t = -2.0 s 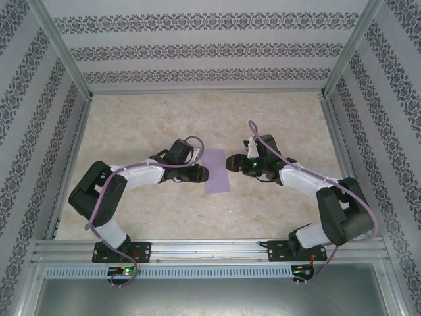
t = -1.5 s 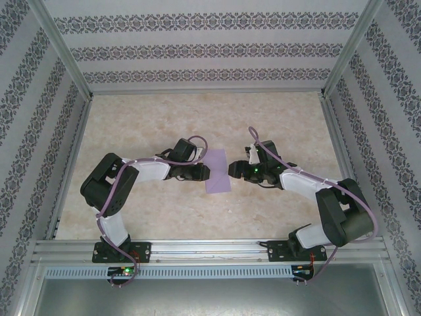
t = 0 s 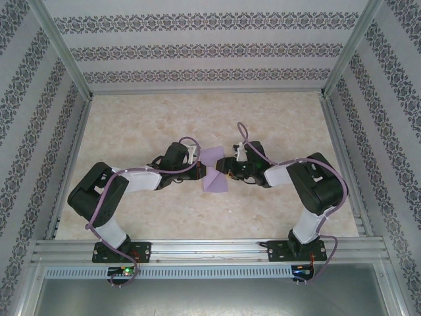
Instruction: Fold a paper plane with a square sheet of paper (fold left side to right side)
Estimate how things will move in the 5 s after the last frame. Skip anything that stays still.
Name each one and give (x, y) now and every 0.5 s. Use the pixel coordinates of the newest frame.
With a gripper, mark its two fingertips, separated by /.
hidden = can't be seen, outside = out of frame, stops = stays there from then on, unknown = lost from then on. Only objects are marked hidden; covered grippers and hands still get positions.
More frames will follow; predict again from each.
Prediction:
purple sheet of paper: (214, 170) (215, 162) (220, 145) (225, 125) (221, 126) (218, 130) (212, 135) hidden (194, 175) (197, 176) (197, 176)
robot's left gripper: (206, 171)/(206, 171) (194, 164)/(200, 164) (172, 145)/(188, 145) (201, 136)/(205, 136) (211, 136)/(212, 135) (211, 134)/(211, 134) (206, 139)/(206, 139) (198, 161)/(198, 161) (194, 178)/(194, 178) (200, 182)/(207, 183) (200, 166)/(207, 165)
robot's right gripper: (215, 167)/(220, 171) (215, 166)/(215, 166) (227, 136)/(227, 136) (229, 127)/(229, 127) (223, 128)/(223, 128) (225, 131)/(225, 130) (240, 136)/(245, 137) (267, 158)/(280, 162) (270, 161)/(284, 166) (264, 164)/(278, 169) (247, 169)/(255, 173)

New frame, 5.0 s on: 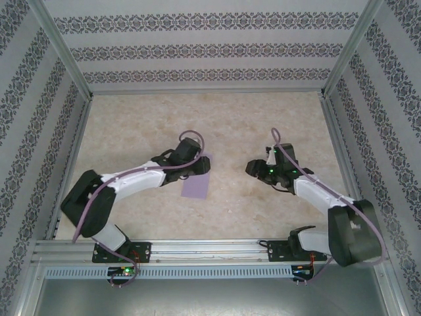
purple sheet of paper: (197, 176) (197, 176) (197, 176) (199, 176) (205, 177) stops
robot's left gripper: (200, 165)/(207, 164) (175, 159)/(184, 158) (173, 160)/(182, 159) (175, 168)/(183, 166) (188, 183)/(193, 181) (193, 182)/(197, 181) (191, 183)/(196, 181) (193, 183)/(198, 181) (197, 182)/(203, 180) (197, 180)/(203, 177) (197, 175)/(203, 173)
robot's right gripper: (247, 169)/(255, 173) (212, 173)/(212, 173) (208, 177)/(208, 177) (211, 177)/(211, 177) (217, 178)/(217, 178) stops

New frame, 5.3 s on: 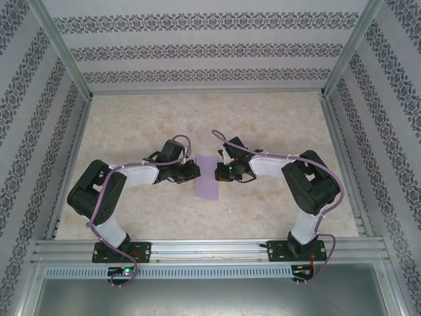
robot's left gripper: (199, 175)/(200, 174) (197, 180)/(197, 180) (198, 178)/(198, 178) (199, 180)/(199, 180) (199, 180)/(200, 180) (190, 172)/(194, 170) (200, 170)/(202, 170) stops
robot's right gripper: (218, 178)/(218, 178) (218, 169)/(225, 167) (208, 206)/(217, 194) (198, 202)/(206, 189) (200, 196)/(201, 194) (206, 195)/(206, 195) (201, 198)/(201, 198) (203, 194)/(203, 194) (209, 190)/(209, 190) stops

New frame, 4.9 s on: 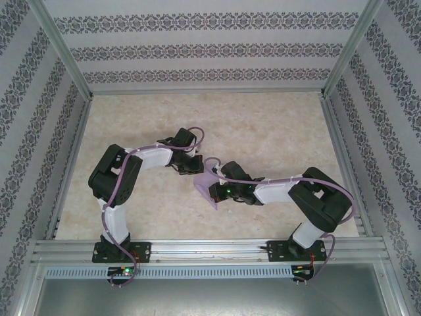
robot's left gripper: (201, 172)/(202, 172) (201, 172)/(202, 172) (201, 172)/(202, 172) (201, 172)/(201, 172) (201, 172)/(201, 172) (201, 172)/(201, 172) (201, 172)/(201, 172) (199, 170)/(201, 169) (193, 167)/(194, 166) (197, 179)/(199, 179) (203, 183)/(205, 183)

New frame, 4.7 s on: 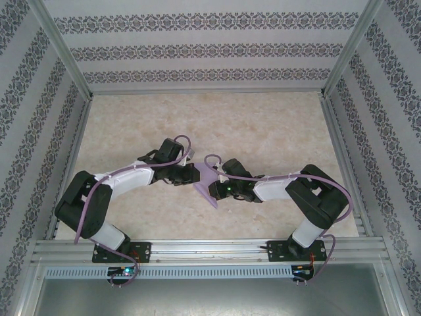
robot's left gripper: (199, 180)/(200, 179) (205, 186)/(206, 186) stops
robot's right gripper: (210, 191)/(211, 190) (210, 191)/(211, 190) (210, 191)/(211, 190) (210, 191)/(211, 190) (212, 189)/(216, 188) (215, 190)/(216, 190) (212, 201)/(214, 201) (211, 203)/(212, 203) (212, 205)/(213, 205) (216, 207)/(217, 207) (223, 203)/(224, 203)

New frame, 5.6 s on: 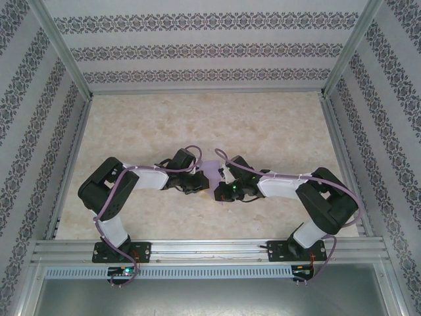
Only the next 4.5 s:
robot's left gripper: (208, 188)/(209, 188) (208, 187)/(209, 187) (210, 191)/(212, 190) (212, 194)/(213, 194) (205, 188)/(206, 188) (188, 177)/(188, 177) (208, 188)/(208, 188) stops

